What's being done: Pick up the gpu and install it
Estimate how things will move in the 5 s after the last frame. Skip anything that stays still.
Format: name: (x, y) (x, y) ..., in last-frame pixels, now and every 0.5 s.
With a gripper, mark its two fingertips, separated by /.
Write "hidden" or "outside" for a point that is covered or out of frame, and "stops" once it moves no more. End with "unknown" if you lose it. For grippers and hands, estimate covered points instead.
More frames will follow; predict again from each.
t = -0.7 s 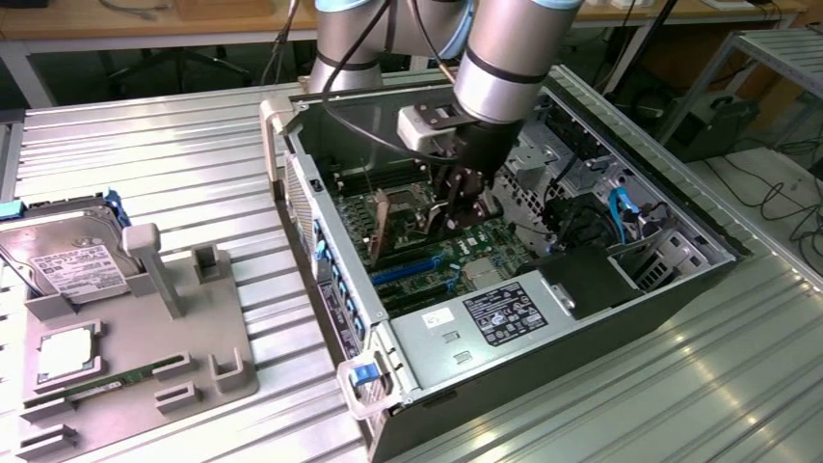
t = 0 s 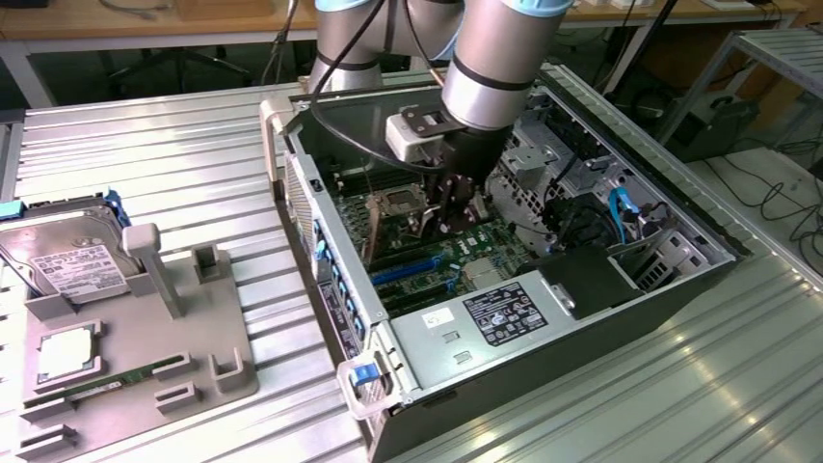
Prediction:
graphics card with metal bracket: (428, 226) (426, 230) (420, 235) (415, 238) (414, 239) (414, 240) (413, 241) (413, 244) (412, 250) (412, 254) (413, 257)
gripper: (432, 226)/(439, 237) (430, 231)/(436, 241) (423, 238)/(430, 249) (419, 242)/(426, 253) (419, 242)/(426, 253) (419, 242)/(426, 253) (419, 242)/(425, 253) (417, 248)/(423, 259) (410, 254)/(416, 266) (404, 266)/(410, 277) (403, 266)/(409, 277)

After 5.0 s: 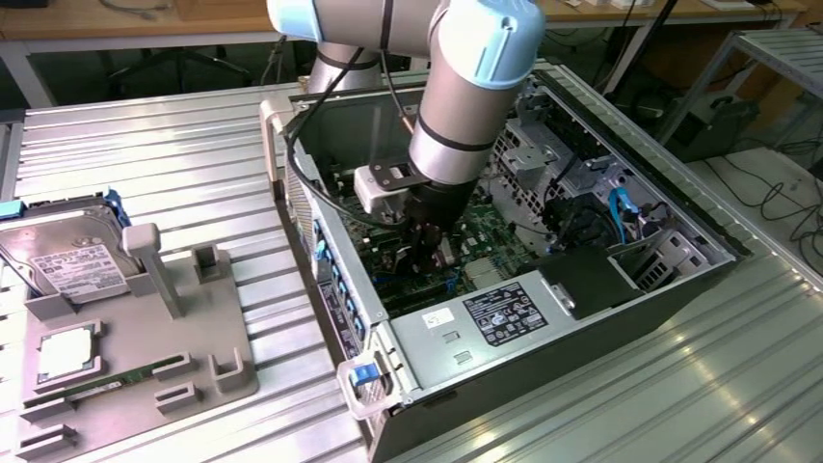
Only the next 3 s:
gripper: (403, 266)/(409, 277) (403, 266)/(409, 278) (404, 256)/(412, 272) (407, 243)/(416, 259) (411, 229)/(420, 245) (413, 233)/(418, 241) (415, 237)/(415, 237)

